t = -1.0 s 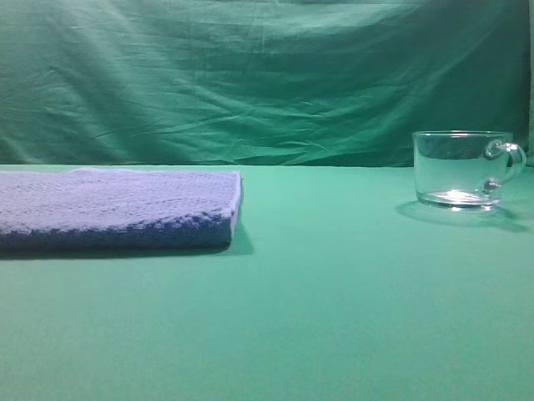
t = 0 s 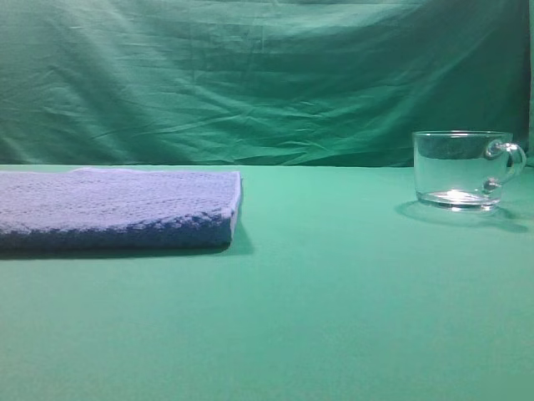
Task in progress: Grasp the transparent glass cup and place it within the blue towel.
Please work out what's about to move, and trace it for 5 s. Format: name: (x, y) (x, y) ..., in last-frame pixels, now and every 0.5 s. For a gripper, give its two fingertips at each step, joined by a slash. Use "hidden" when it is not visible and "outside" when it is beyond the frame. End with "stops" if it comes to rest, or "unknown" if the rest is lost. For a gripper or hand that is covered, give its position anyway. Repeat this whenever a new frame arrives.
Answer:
transparent glass cup: (465, 170) (465, 170) (465, 170) (465, 170) (465, 170) (459, 168) (444, 164) (390, 120) (200, 51) (59, 132) (49, 159)
black robot gripper: outside outside outside outside outside outside outside (418, 122)/(440, 116) (225, 58)/(243, 56) (85, 144)/(111, 139) (64, 174)/(126, 162)

